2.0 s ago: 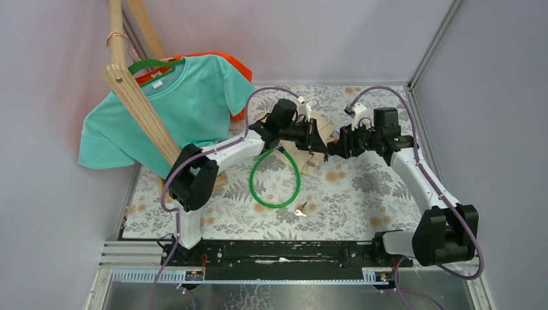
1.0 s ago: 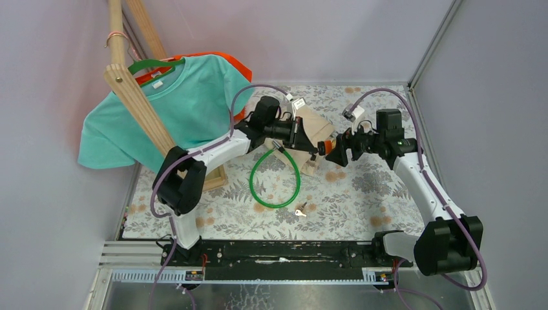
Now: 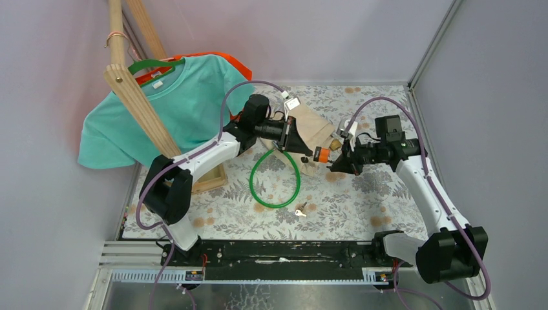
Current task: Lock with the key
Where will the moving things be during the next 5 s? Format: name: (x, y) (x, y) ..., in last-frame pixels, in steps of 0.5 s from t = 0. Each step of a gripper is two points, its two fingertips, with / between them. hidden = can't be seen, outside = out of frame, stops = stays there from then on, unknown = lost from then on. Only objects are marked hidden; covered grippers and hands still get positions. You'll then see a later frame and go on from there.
orange padlock: (324, 155) (323, 153) (321, 155) (316, 159) (313, 159) (313, 160) (312, 165) (310, 169) stops
robot's left gripper: (310, 151)/(311, 151) (310, 150)/(312, 153) (309, 151)/(312, 156) (307, 140)/(308, 158) (312, 155)/(310, 171) (310, 159)/(309, 165) (307, 164)/(306, 170) (304, 168)/(304, 174) stops
robot's right gripper: (332, 167)/(332, 167) (330, 164)/(330, 164) (328, 163)/(328, 163) (324, 166)/(324, 166) (320, 166)/(320, 166) (320, 166)/(320, 166) (319, 166)/(321, 156) (320, 170)/(321, 158) (319, 173)/(319, 171) (318, 174)/(318, 173) (315, 175)/(315, 174)

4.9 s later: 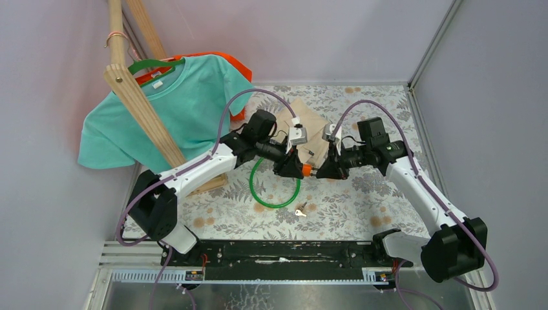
robot's left gripper: (305, 172)/(305, 177) (305, 176)/(305, 181) (302, 179)/(302, 184) (301, 179)/(302, 183) (301, 178)/(302, 182) (304, 173)/(304, 177) (308, 172)/(308, 177) (308, 171)/(308, 176) (306, 168)/(307, 173) (306, 168)/(306, 173) (300, 154)/(301, 167)
robot's right gripper: (316, 175)/(316, 174) (313, 178)/(313, 177) (310, 179)/(310, 179) (308, 179)/(308, 179) (306, 178)/(306, 177) (307, 175)/(308, 171) (305, 174)/(305, 168) (311, 174)/(311, 163) (312, 173)/(313, 169) (313, 168)/(313, 168) (318, 165)/(318, 165)

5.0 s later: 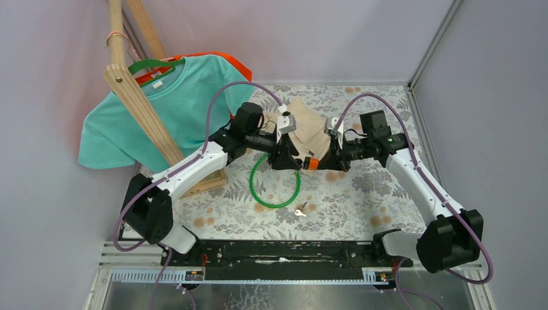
orange padlock: (314, 164) (314, 164) (318, 164) (326, 163) (340, 163) (354, 164) (355, 162) (349, 167) (330, 178) stops
black-headed keys: (299, 164) (299, 167) (297, 167) (293, 167) (299, 179) (326, 203) (330, 204) stops
robot's left gripper: (300, 155)/(301, 167) (301, 161)/(302, 164) (302, 162)/(302, 162) (293, 160)/(293, 160) (302, 172)/(302, 173) (331, 198)/(331, 199) (336, 193)/(337, 198) (329, 169)/(330, 187) (299, 135)/(309, 156) (290, 127)/(304, 147) (284, 127)/(297, 149)
robot's right gripper: (318, 165)/(318, 165) (318, 166)/(318, 166) (319, 165)/(319, 165) (329, 165)/(329, 165) (343, 165)/(343, 165) (358, 167)/(358, 167) (357, 169)/(357, 169) (348, 173)/(348, 173) (333, 181)/(334, 180) (332, 181)/(342, 177) (335, 148)/(349, 144)

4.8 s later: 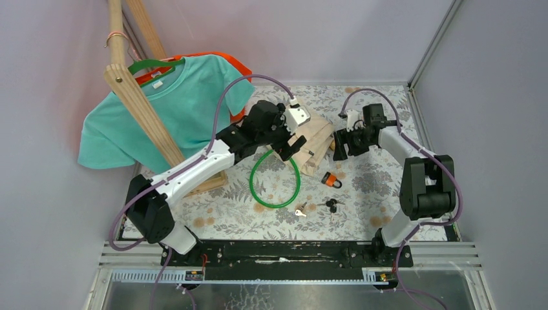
brass padlock: (336, 145) (336, 145) (336, 145) (339, 146) (350, 147) (340, 143) (317, 153) (311, 161) stops
robot's left gripper: (285, 128)/(299, 149) (283, 127)/(296, 149) (282, 130)/(295, 152) (281, 133)/(294, 155) (281, 133)/(294, 154) (286, 139)/(296, 162) (288, 140)/(292, 163) (295, 143)/(294, 165) (302, 154)/(300, 167) (300, 157)/(299, 162) (298, 162)/(298, 163)
robot's right gripper: (334, 159)/(348, 154) (334, 145)/(348, 140) (330, 148)/(343, 141) (333, 146)/(341, 141) (347, 149)/(356, 144) (337, 147)/(343, 140) (315, 163)/(316, 154) (314, 171)/(313, 161) stops

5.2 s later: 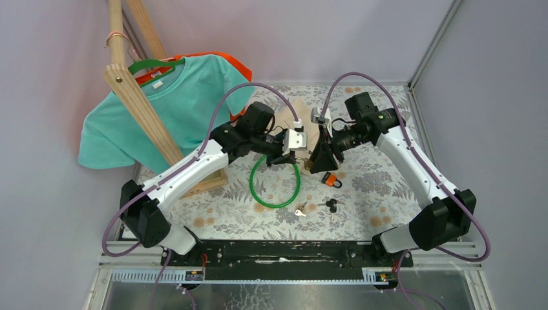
robot's right gripper: (310, 170)/(310, 160) (310, 164)/(311, 147) (309, 170)/(310, 156) (309, 164)/(309, 157) (309, 165)/(310, 161) (309, 163)/(310, 160) (309, 165)/(309, 162) (308, 167)/(309, 164) stops

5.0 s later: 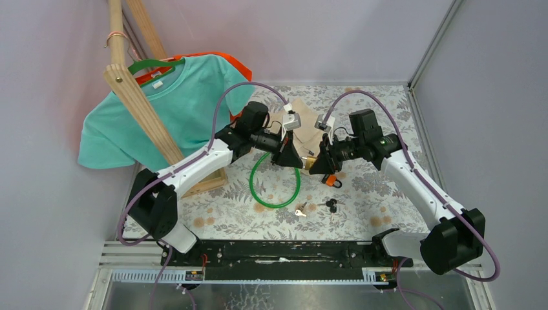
robot's left gripper: (306, 166)/(306, 167) (307, 167)/(307, 168) (308, 169)/(308, 169) (309, 172)/(309, 173) (308, 170)/(308, 170) (302, 162)/(302, 163) (301, 162)/(301, 162) (301, 161)/(301, 161) (299, 158)/(299, 159) (299, 158)/(299, 159) (295, 156)/(295, 156)
robot's right gripper: (308, 171)/(309, 168) (307, 171)/(308, 168) (307, 172)/(308, 169) (310, 175)/(311, 172) (311, 162)/(315, 146) (314, 162)/(316, 153) (315, 163)/(315, 159) (316, 162)/(316, 160) (323, 158)/(323, 158) (323, 159)/(323, 159) (330, 158)/(330, 158)

